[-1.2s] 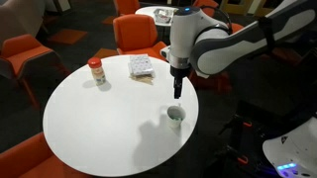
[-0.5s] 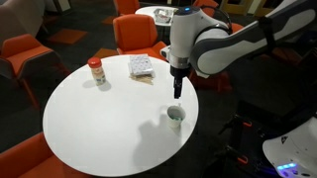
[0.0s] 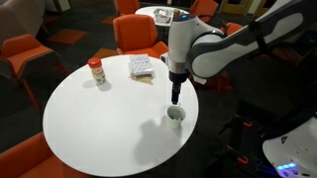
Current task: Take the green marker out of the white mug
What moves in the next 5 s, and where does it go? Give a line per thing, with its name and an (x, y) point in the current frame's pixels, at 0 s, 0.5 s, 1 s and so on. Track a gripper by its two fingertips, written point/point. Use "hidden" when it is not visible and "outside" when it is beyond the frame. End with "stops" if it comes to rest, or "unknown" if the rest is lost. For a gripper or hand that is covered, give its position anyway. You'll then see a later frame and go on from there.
green marker: (176, 118) (176, 118) (176, 118) (176, 118) (176, 118) (176, 118) (176, 118) (175, 118) (175, 119) (176, 114) (178, 101)
gripper: (176, 90)/(174, 103) (174, 104)/(169, 111) (173, 111)/(166, 119) (170, 110)/(163, 117) (173, 108)/(168, 113) (178, 110)/(173, 113) (177, 115)/(173, 118) (177, 119)/(172, 122) (175, 120)/(174, 120) (173, 114)/(173, 114) (176, 102)/(176, 102)

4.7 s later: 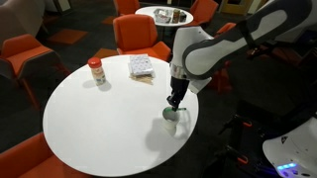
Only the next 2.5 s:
green marker: (177, 109) (178, 93) (174, 89) (172, 89) (171, 90) (170, 92)
gripper: (175, 109)/(175, 110) (178, 93)/(178, 93) (175, 84)/(175, 85) (170, 90)/(169, 91) (172, 94)/(168, 101) (184, 80)/(177, 90)

